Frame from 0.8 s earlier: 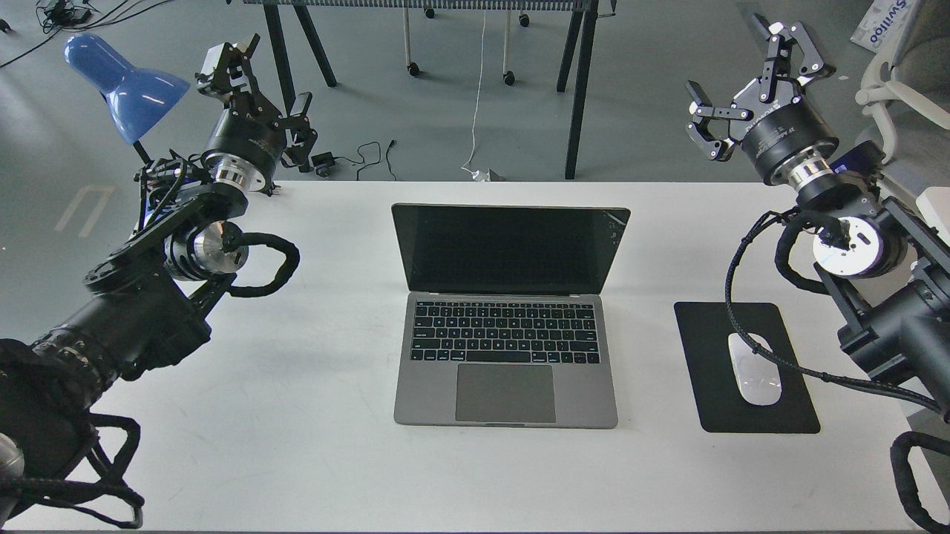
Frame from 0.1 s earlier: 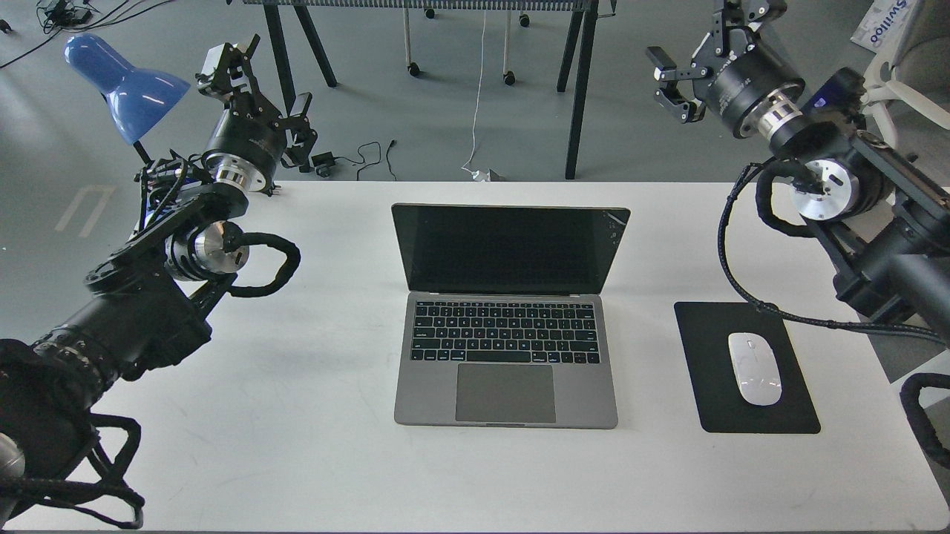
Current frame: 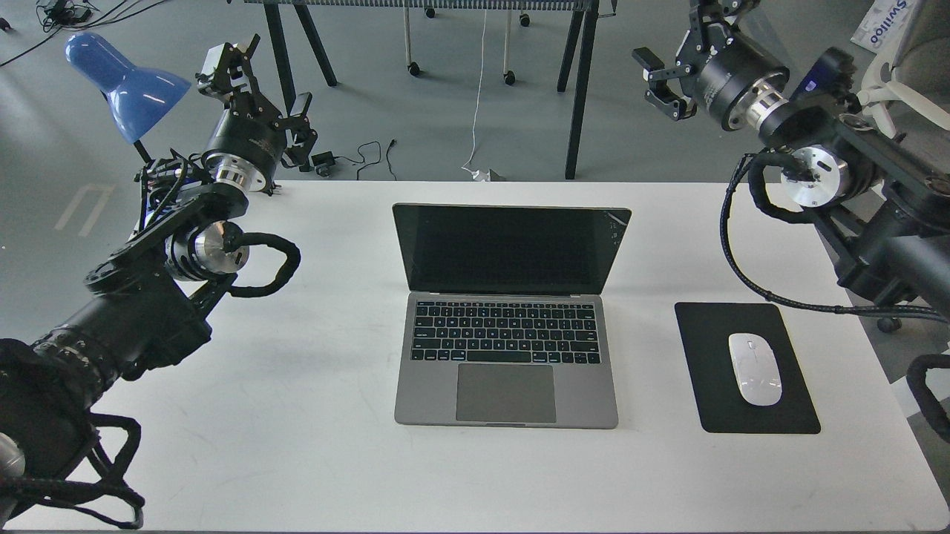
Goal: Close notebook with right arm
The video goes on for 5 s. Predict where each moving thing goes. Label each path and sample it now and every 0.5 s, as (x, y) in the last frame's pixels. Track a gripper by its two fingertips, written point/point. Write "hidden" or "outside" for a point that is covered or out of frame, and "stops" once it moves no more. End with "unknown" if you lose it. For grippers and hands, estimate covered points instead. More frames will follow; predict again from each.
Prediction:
gray laptop: (508, 314) (508, 314) (508, 318) (508, 322) (508, 341) (506, 357) stops
robot's right gripper: outside/(635, 49) (547, 71)/(556, 130) (496, 112)/(514, 167) (494, 137)/(516, 189) (498, 186)/(525, 233) (489, 246)/(521, 287) (490, 295)/(525, 331) (496, 324)/(534, 354) (504, 322)/(542, 351) (521, 115)/(539, 167) outside/(645, 21)

